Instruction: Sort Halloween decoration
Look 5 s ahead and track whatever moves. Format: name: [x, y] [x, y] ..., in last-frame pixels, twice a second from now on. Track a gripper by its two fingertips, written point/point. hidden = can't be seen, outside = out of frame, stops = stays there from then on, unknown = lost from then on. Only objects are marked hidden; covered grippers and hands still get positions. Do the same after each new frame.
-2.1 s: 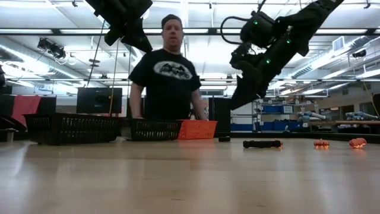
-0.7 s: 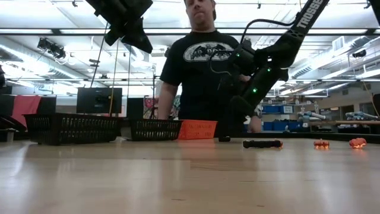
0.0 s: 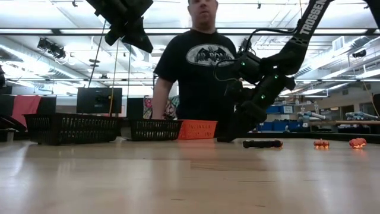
black Halloween decoration: [224, 139] [222, 139] [220, 139] [201, 115] [181, 92] [147, 91] [109, 95] [87, 98] hidden hidden hidden
robot's right gripper: [227, 142]/[225, 142] [219, 143]/[218, 143] [219, 149]/[219, 148] [212, 130]/[211, 130] [183, 89]/[182, 91] [117, 76]/[118, 78] [81, 87]/[83, 90] [82, 94]/[86, 97] [79, 95]/[84, 101] [90, 92]/[91, 94] [136, 108]/[136, 108]

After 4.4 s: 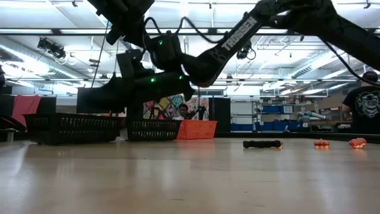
orange Halloween decoration: [321, 144] [321, 144] [321, 144] [321, 144] [321, 144] [321, 144] [320, 144] [318, 144] [316, 144] [275, 124] [225, 92]
robot's right gripper: [86, 96]/[88, 99] [123, 104]/[123, 104] [185, 109]/[185, 109] [263, 125]/[259, 125] [322, 133]/[307, 134] [326, 134]/[312, 133] [334, 147]/[316, 145] [328, 150]/[314, 147] [320, 147]/[311, 146] [278, 128]/[272, 126] [224, 94]/[222, 93]

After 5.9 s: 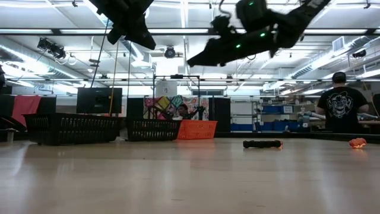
orange Halloween decoration: [191, 63] [182, 96] [185, 111] hidden hidden hidden hidden hidden hidden hidden hidden
orange Halloween decoration: [276, 144] [276, 144] [276, 144] [276, 144] [276, 144] [276, 144] [276, 144] [276, 144] [276, 144] [277, 144] [261, 129]
black Halloween decoration: [269, 144] [269, 144] [269, 144] [269, 144] [269, 144] [269, 144] [269, 144] [269, 144] [269, 144] [268, 144] [260, 144]
robot's right gripper: [189, 63]/[191, 63] [181, 98]/[184, 97] [184, 109]/[188, 110] [184, 99]/[188, 100] [192, 73]/[193, 77] [237, 98]/[234, 103] [282, 124]/[274, 127] [281, 134]/[271, 135] [285, 140]/[270, 138] [285, 150]/[274, 148] [267, 138]/[261, 137]

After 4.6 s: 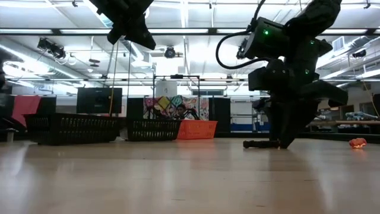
orange Halloween decoration: [277, 144] [255, 124] [224, 105] [202, 91] [197, 78] [186, 98] [188, 111] hidden hidden hidden hidden
black Halloween decoration: [252, 144] [245, 144] stops
black Halloween decoration: [268, 144] [257, 144] stops
robot's right gripper: [282, 149]/[273, 148] [261, 131]/[255, 130] [226, 108]/[222, 107] [202, 92]/[201, 92] [195, 76]/[195, 76] [183, 98]/[185, 98] [185, 110]/[188, 109] [187, 94]/[190, 94] [206, 104]/[207, 107] [255, 112]/[249, 117] [250, 125]/[235, 128]

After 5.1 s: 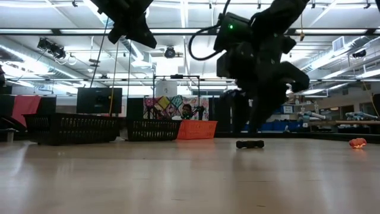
black Halloween decoration: [244, 144] [242, 144] [232, 134] [189, 111] [144, 98] [103, 91] hidden hidden hidden hidden hidden
robot's right gripper: [251, 131]/[236, 133] [248, 155]/[240, 154] [241, 144]/[238, 144] [197, 108]/[195, 108] [133, 87]/[133, 88] [87, 85]/[89, 86] [73, 85]/[79, 88] [75, 94]/[79, 98] [86, 98]/[86, 98] [123, 103]/[123, 103] [199, 110]/[199, 110]

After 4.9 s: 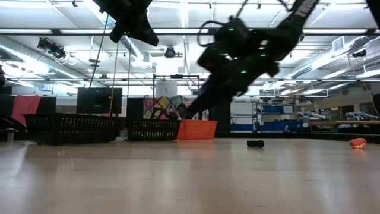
orange Halloween decoration: [357, 143] [357, 143] [357, 143] [357, 143] [357, 143] [338, 136] [318, 130] [284, 118] [229, 97] [197, 96] [179, 108]
robot's right gripper: [184, 112]/[184, 112] [267, 115]/[267, 115] [337, 117]/[328, 120] [361, 124]/[344, 128] [365, 137]/[355, 137] [368, 152]/[357, 149] [359, 151]/[353, 151] [283, 117]/[280, 118] [221, 84]/[220, 85] [186, 99]/[188, 99] [181, 104]/[183, 104]

